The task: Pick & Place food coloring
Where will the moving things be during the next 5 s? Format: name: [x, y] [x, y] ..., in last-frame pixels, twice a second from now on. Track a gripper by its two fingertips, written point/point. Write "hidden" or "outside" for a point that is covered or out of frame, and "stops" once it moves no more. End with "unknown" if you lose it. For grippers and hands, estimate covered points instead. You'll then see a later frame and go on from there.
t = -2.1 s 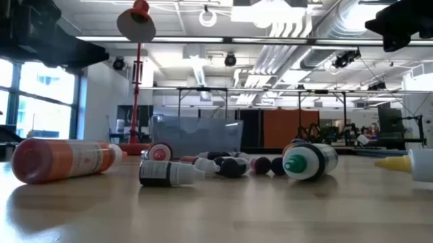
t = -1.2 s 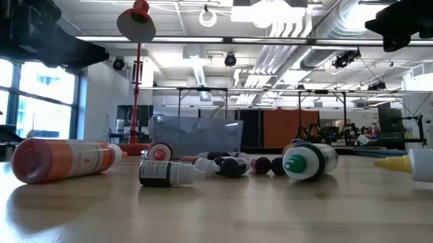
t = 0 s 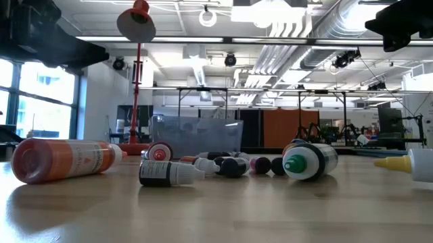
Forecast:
robot's left gripper: [110, 57]/[106, 53] [110, 55]/[106, 51] [111, 41]/[109, 36] [111, 42]/[110, 37] [109, 27]/[107, 20] [110, 32]/[108, 25] [110, 33]/[109, 26] [109, 26]/[108, 20] [115, 11]/[114, 5] [119, 17]/[121, 15] [119, 19]/[121, 15]
robot's right gripper: [377, 15]/[367, 22] [377, 15]/[367, 22] [377, 15]/[367, 22] [377, 15]/[367, 22] outside outside outside outside [298, 15]/[293, 21] [285, 89]/[276, 92] [263, 75]/[258, 74]

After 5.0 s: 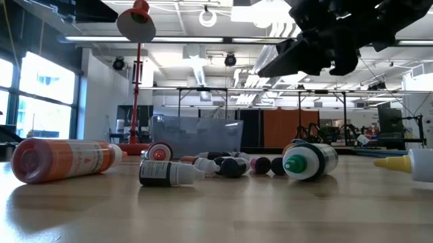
yellow food coloring bottle: [292, 151] [292, 151] [292, 151] [291, 151] [285, 151] [278, 151] [282, 151] [284, 152] [278, 138] [260, 102] [254, 86]
robot's left gripper: [119, 19]/[121, 15] [119, 20]/[121, 15] [119, 20]/[121, 15] [118, 23]/[120, 18] [118, 24]/[120, 20] [116, 29]/[118, 25] [116, 30]/[117, 26] stops
robot's right gripper: [263, 75]/[258, 74] [265, 77]/[257, 78] [293, 99]/[274, 97] [300, 158]/[278, 149] [284, 154]/[263, 145] [273, 160]/[260, 152] [269, 158]/[260, 151] [278, 161]/[271, 154] [282, 162]/[277, 158] [242, 111]/[241, 108] [225, 69]/[228, 70]

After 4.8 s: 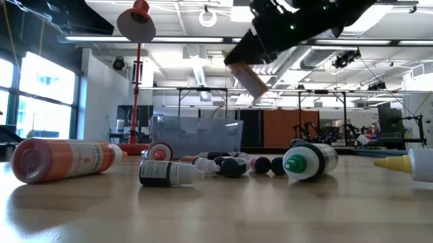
yellow food coloring bottle: [246, 77] [266, 99] [288, 114] [283, 130] [273, 145] [272, 151] [272, 151] [272, 151] [272, 151] [275, 151] [270, 112]
robot's right gripper: [225, 62]/[227, 63] [255, 72]/[259, 74] [281, 98]/[285, 99] [264, 110]/[269, 109] [249, 129]/[254, 128] [247, 122]/[250, 121] [253, 100]/[256, 99] [266, 130]/[269, 129] [260, 150]/[264, 149] [266, 153]/[269, 152] [258, 117]/[262, 117]

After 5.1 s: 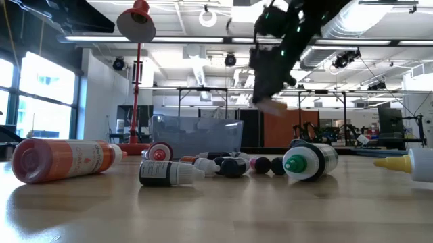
yellow food coloring bottle: [269, 104] [277, 85] [287, 121] [266, 133] [262, 133] [246, 52] [212, 36] [208, 30] [208, 23] [209, 15] [210, 17]
robot's left gripper: [117, 29]/[117, 25] [117, 30]/[117, 26] [117, 29]/[117, 25] [117, 29]/[117, 25] [120, 30]/[120, 25] [140, 13]/[138, 5] [181, 26]/[182, 13] [191, 13]/outside [192, 5]/outside outside outside
robot's right gripper: [254, 101]/[259, 101] [269, 74]/[275, 77] [274, 108]/[280, 109] [253, 129]/[260, 129] [249, 121]/[256, 120] [235, 38]/[238, 41] [201, 17]/[201, 22] [197, 13]/[199, 18] [198, 3]/[200, 8] outside outside

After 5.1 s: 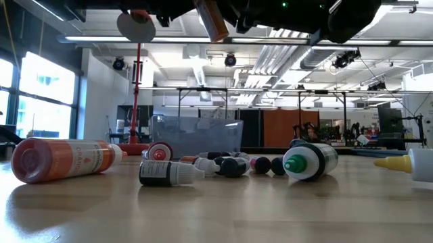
yellow food coloring bottle: [210, 17] [210, 18] [210, 18] [209, 26] [210, 27] [211, 23] [210, 27] [206, 57] [202, 86] [201, 113] [216, 130]
robot's left gripper: outside [209, 2]/outside [208, 4]/outside outside [204, 8]/outside [206, 1]/outside [206, 0]/outside [201, 29]/[203, 27] [185, 80]/[189, 79] [207, 103]/[210, 102] [223, 120]/[229, 120]
robot's right gripper: outside [198, 1]/[199, 7] [198, 7]/[200, 11] [197, 21]/[200, 24] [199, 5]/[202, 9] [200, 4]/[203, 8] [200, 3]/[203, 7] [206, 39]/[213, 38] [219, 39]/[228, 37] [219, 39]/[229, 37] [220, 42]/[229, 39]

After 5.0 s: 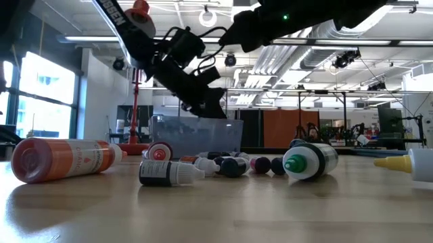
orange food coloring bottle: [66, 159] [66, 159] [66, 159] [66, 159] [66, 159] [66, 159] [66, 159] [66, 160] [51, 159] [41, 159] [38, 158]
robot's left gripper: [223, 120]/[229, 120] [221, 118]/[228, 120] [223, 95]/[228, 96] [171, 61]/[172, 59] [130, 95]/[130, 85] [101, 127]/[109, 117] [101, 136]/[110, 124] [120, 151]/[131, 140] [104, 153]/[116, 141] [85, 170]/[97, 162] [84, 170]/[91, 165]
robot's right gripper: [220, 42]/[229, 39] [221, 45]/[229, 41] [221, 45]/[230, 42] [219, 46]/[228, 44] [214, 43]/[221, 43] [214, 41]/[221, 40] [210, 32]/[217, 33] [209, 32]/[214, 34] outside/[209, 13] outside outside

